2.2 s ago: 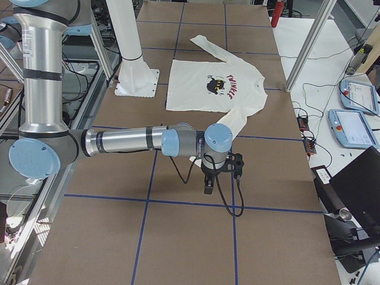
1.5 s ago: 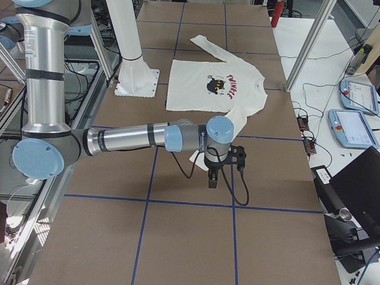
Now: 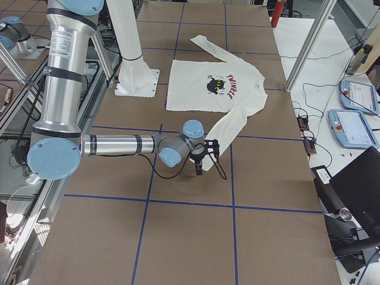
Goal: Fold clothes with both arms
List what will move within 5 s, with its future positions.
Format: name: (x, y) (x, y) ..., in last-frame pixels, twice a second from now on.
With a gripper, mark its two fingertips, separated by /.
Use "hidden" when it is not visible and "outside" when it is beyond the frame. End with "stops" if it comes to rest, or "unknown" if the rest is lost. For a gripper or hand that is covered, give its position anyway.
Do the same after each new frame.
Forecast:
robot's right gripper: (198, 158)/(200, 173) (196, 155)/(198, 170) (195, 155)/(197, 170) (197, 158)/(198, 172) (197, 158)/(198, 173) (197, 158)/(198, 173) (197, 161)/(198, 172) (198, 162)/(199, 169) (200, 158)/(200, 158) (203, 149)/(203, 149) (218, 122)/(218, 122)

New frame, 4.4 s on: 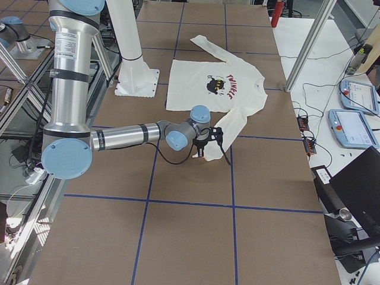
white long-sleeve printed shirt: (217, 90) (217, 88) (217, 87) (217, 85) (217, 84) stops
robot's left gripper: outside outside outside outside outside outside outside outside outside/(220, 3) (215, 6)/(216, 10) (207, 16)/(210, 20)
robot's right gripper: (201, 152)/(201, 152) (213, 131)/(213, 131) (233, 98)/(233, 98) (249, 62)/(249, 62) (240, 54)/(240, 54) (238, 50)/(238, 50) (233, 44)/(234, 46) (228, 38)/(230, 50) (226, 44)/(226, 55) (227, 60)/(226, 70) (229, 85)/(230, 96)

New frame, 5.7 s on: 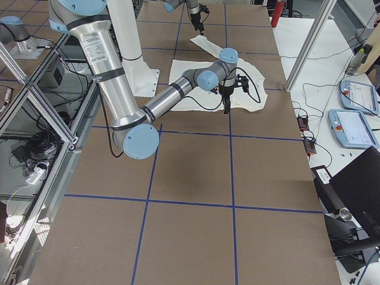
robot's left gripper: (197, 31)/(202, 35) (195, 33)/(200, 38) (194, 33)/(199, 38) (193, 35)/(198, 40) (193, 36)/(197, 40) (193, 37)/(197, 40) (194, 38)/(196, 40) (195, 38)/(196, 39) (196, 38)/(196, 38) (210, 35)/(210, 35) (234, 40)/(234, 40)
robot's right gripper: (223, 101)/(226, 113) (223, 101)/(225, 113) (223, 100)/(225, 113) (223, 100)/(225, 113) (222, 99)/(224, 111) (222, 98)/(224, 111) (222, 98)/(224, 111) (222, 98)/(225, 111) (222, 99)/(224, 111) (216, 107)/(217, 120) (210, 114)/(211, 127)

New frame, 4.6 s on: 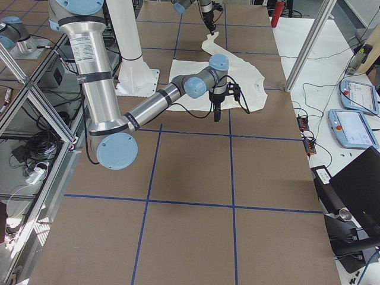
robot's left gripper: (216, 35)/(216, 35) (240, 43)/(240, 43) (247, 59)/(247, 59) (246, 73)/(247, 73) (241, 85)/(242, 86) (237, 83)/(242, 86) (228, 72)/(232, 76) (216, 56)/(217, 61) (208, 47)/(209, 51) stops
robot's right gripper: (214, 109)/(215, 122) (210, 114)/(210, 128) (209, 115)/(209, 129) (209, 115)/(209, 129) (210, 115)/(210, 129) (210, 114)/(210, 128) (208, 107)/(207, 120) (196, 100)/(193, 113) (178, 99)/(174, 111) (171, 100)/(168, 111) (171, 102)/(168, 113)

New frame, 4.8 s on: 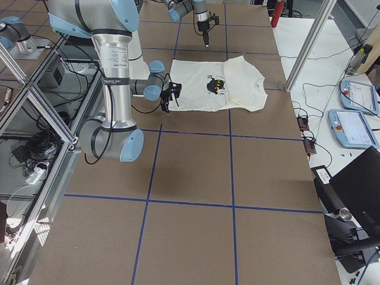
robot's left gripper: (207, 46)/(208, 50) (207, 46)/(208, 50) (207, 46)/(208, 50) (205, 46)/(206, 50) (189, 48)/(192, 53) (176, 56)/(179, 62) (174, 58)/(177, 63) (174, 58)/(177, 63) (175, 60)/(176, 63) (174, 61)/(174, 61) (173, 58)/(173, 58)
robot's right gripper: (171, 101)/(168, 112) (171, 104)/(169, 112) (171, 108)/(170, 109) (171, 105)/(171, 105) (173, 100)/(173, 100) (174, 98)/(174, 99) (175, 98)/(175, 99) (176, 98)/(175, 99) (176, 97)/(176, 97) stops

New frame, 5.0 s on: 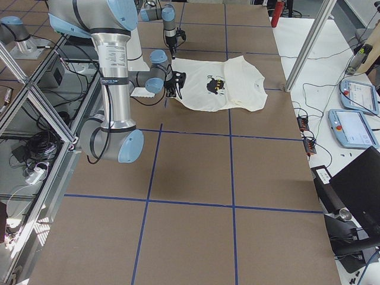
white long-sleeve printed shirt: (217, 84) (207, 83) (199, 82) (204, 82) (208, 82) (213, 83) (214, 83) stops
robot's left gripper: (173, 58)/(173, 58) (166, 49)/(166, 49) (155, 44)/(155, 44) (159, 41)/(159, 41) (176, 39)/(176, 39) (201, 43)/(201, 43) (215, 44)/(215, 44) (222, 52)/(223, 52) (224, 53)/(224, 53) stops
robot's right gripper: (175, 95)/(174, 95) (165, 93)/(165, 94) (150, 90)/(150, 91) (162, 86)/(162, 86) (193, 87)/(193, 88) (213, 87)/(213, 87) (227, 91)/(227, 91) (236, 96)/(236, 96) (237, 100)/(237, 101) (237, 100)/(237, 100) (237, 97)/(235, 102)

